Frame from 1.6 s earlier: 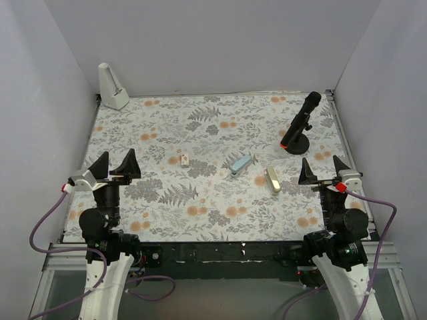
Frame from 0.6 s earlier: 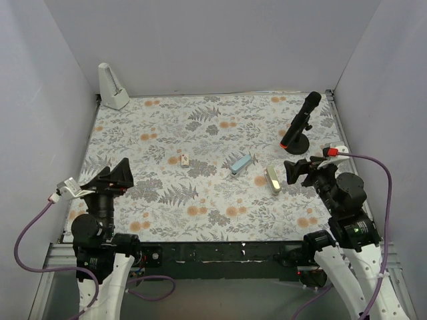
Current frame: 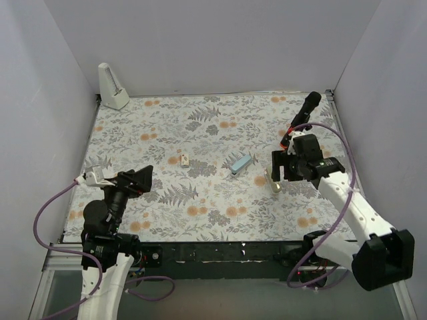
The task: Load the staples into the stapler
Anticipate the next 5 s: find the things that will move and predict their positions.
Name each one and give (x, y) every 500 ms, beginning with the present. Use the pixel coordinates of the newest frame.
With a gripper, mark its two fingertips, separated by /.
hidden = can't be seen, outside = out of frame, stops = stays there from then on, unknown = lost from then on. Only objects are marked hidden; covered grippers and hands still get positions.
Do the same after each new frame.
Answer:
beige stapler: (273, 180) (273, 180) (273, 180) (273, 180) (269, 179) (249, 174) (232, 176) (229, 176) (229, 177) (229, 178) (222, 172)
robot's left gripper: (134, 169)/(151, 165) (137, 169)/(155, 168) (137, 169)/(155, 168) (137, 169)/(155, 168) (145, 168)/(162, 169) (179, 174)/(192, 168) (211, 169)/(219, 164) (216, 166)/(220, 165) (217, 167)/(221, 166) (219, 170)/(221, 169) (212, 166)/(213, 165)
robot's right gripper: (272, 176)/(293, 174) (265, 171)/(280, 168) (264, 172)/(276, 170) (264, 172)/(274, 170) (264, 172)/(270, 170) (240, 164)/(246, 160) (224, 169)/(228, 163) (220, 170)/(224, 163) (220, 171)/(224, 164) (220, 173)/(223, 166) (217, 170)/(220, 163)

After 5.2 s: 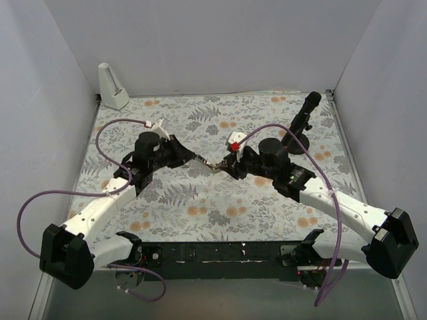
beige stapler: (213, 164) (202, 167) (202, 174) (202, 178) (204, 178) (209, 178) (216, 181) (222, 184) (225, 185) (223, 186) (222, 188)
robot's left gripper: (193, 154)/(194, 154) (175, 158)/(176, 157) (175, 163)/(175, 162) (177, 174)/(177, 173) (173, 164)/(174, 163) (165, 167)/(170, 158) (158, 165)/(169, 156) (156, 168)/(170, 163) stops
robot's right gripper: (219, 166)/(223, 159) (217, 170)/(221, 162) (219, 177)/(222, 169) (222, 184)/(225, 177) (218, 176)/(221, 169) (223, 180)/(227, 173) (228, 176)/(232, 170) (230, 181)/(234, 175) (232, 183)/(235, 177) (232, 188)/(236, 181) (233, 191)/(237, 182)

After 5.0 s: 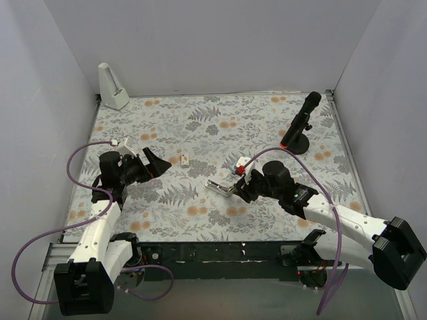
light blue stapler: (241, 165) (241, 165) (241, 165) (240, 164) hidden (240, 164) (240, 163) (240, 162) (234, 159) (220, 153) (218, 154)
robot's left gripper: (156, 169)/(171, 164) (156, 169)/(171, 164) (158, 170)/(173, 165) (161, 172)/(177, 168) (161, 171)/(177, 168) (161, 172)/(177, 168) (161, 172)/(177, 168) (161, 172)/(177, 168) (165, 169)/(180, 163) (189, 149)/(201, 145) (202, 146)/(210, 144)
robot's right gripper: (232, 191)/(237, 182) (227, 181)/(235, 166) (234, 168)/(239, 150) (239, 172)/(239, 155) (236, 173)/(235, 159) (232, 165)/(232, 156) (230, 165)/(230, 156) (229, 165)/(230, 158) (225, 153)/(226, 146) (215, 150)/(217, 142) (210, 154)/(212, 145)

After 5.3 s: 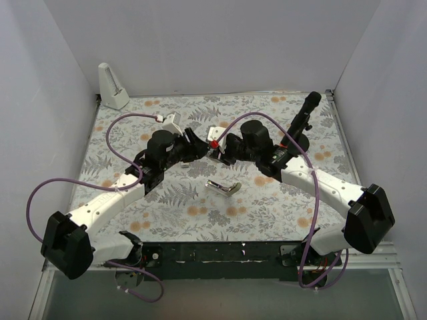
light blue stapler: (218, 156) (218, 156) (218, 156) (217, 156) (214, 155) (208, 154) (206, 158) (207, 161) (204, 155) (208, 141) (216, 144)
robot's left gripper: (202, 148)/(211, 146) (200, 149)/(208, 147) (199, 151)/(206, 149) (201, 152)/(206, 151) (203, 153)/(204, 153) (184, 146)/(185, 146) (182, 153)/(183, 152) (186, 160)/(186, 159) (182, 156)/(182, 155) (169, 158)/(177, 149) (153, 156)/(171, 153)
robot's right gripper: (209, 155)/(211, 146) (209, 155)/(211, 147) (210, 155)/(212, 146) (209, 154)/(212, 146) (209, 157)/(211, 149) (214, 156)/(217, 147) (221, 161)/(224, 153) (224, 167)/(226, 157) (217, 160)/(220, 151) (214, 141)/(217, 133) (227, 142)/(231, 135)

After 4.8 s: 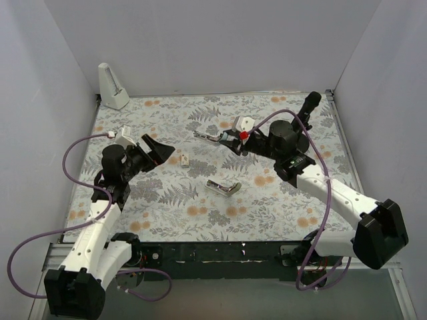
light blue stapler: (213, 138) (219, 150) (222, 158) stops
robot's left gripper: (159, 156)/(174, 148) (152, 161)/(171, 159) (151, 161)/(171, 159) (151, 161)/(171, 159) (150, 161)/(171, 159) (151, 161)/(171, 159) (150, 161)/(171, 159) (157, 160)/(178, 153) (173, 154)/(192, 149) (179, 160)/(191, 157) (184, 160)/(190, 159)
robot's right gripper: (220, 140)/(223, 132) (228, 151)/(231, 145) (228, 156)/(231, 149) (230, 156)/(232, 150) (232, 157)/(234, 151) (233, 161)/(237, 150) (235, 153)/(245, 135) (248, 137)/(266, 124) (253, 152)/(271, 143) stops

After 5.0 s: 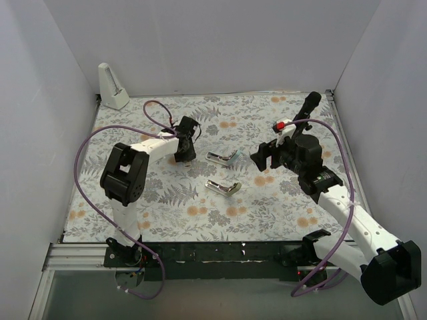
small white staple box: (187, 161) (180, 169) (179, 170) (179, 170) (177, 175) (171, 194) (175, 200) (177, 199) (179, 197) (182, 198) (185, 199)
robot's left gripper: (184, 161)/(190, 159) (176, 169)/(182, 165) (176, 170)/(179, 164) (175, 169)/(178, 164) (175, 170)/(178, 165) (167, 197)/(171, 192) (170, 203)/(178, 190) (178, 203)/(189, 189) (170, 185)/(183, 170) (172, 191)/(185, 182) (177, 202)/(188, 193)
robot's right gripper: (251, 155)/(268, 146) (227, 159)/(241, 146) (193, 169)/(203, 162) (184, 173)/(192, 169) (182, 178)/(189, 174) (191, 180)/(198, 174) (193, 185)/(201, 178) (194, 186)/(202, 179) (198, 191)/(206, 183) (203, 197)/(210, 189) (203, 198)/(209, 190)

